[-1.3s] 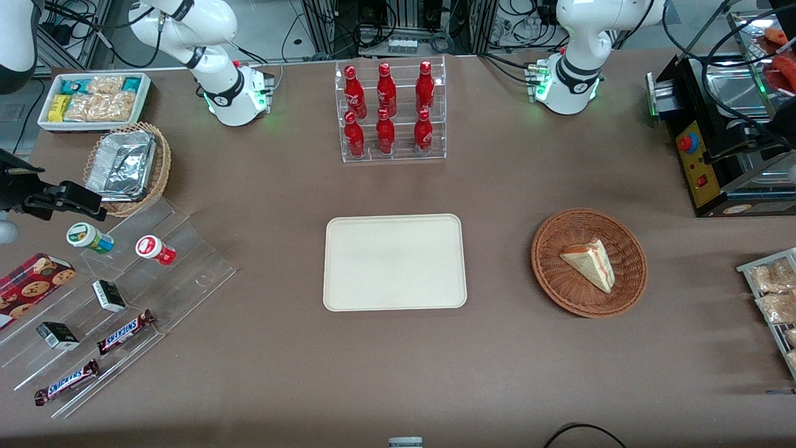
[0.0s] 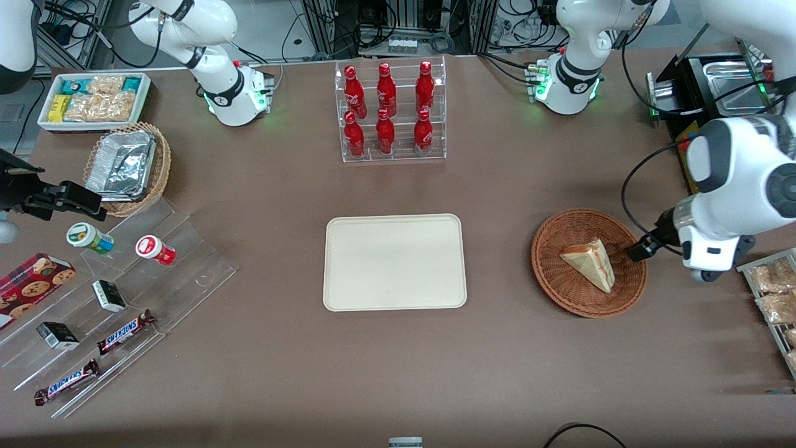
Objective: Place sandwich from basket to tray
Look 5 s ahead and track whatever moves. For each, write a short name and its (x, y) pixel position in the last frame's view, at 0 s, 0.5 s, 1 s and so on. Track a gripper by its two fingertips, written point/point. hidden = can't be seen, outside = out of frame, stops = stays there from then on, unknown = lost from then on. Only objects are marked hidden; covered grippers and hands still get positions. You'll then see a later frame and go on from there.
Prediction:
triangular sandwich: (592, 264) (592, 264) (592, 265) (593, 266) (584, 249) (501, 246) (429, 262) (410, 266) stops
gripper: (629, 251)/(657, 227) (596, 260)/(617, 235) (590, 262)/(609, 239) (585, 260)/(592, 250) (582, 238)/(587, 234) (493, 220)/(499, 217) (416, 240)/(421, 239) (406, 246)/(412, 245) (402, 245)/(413, 244) (407, 238)/(444, 229) (516, 203)/(560, 185)

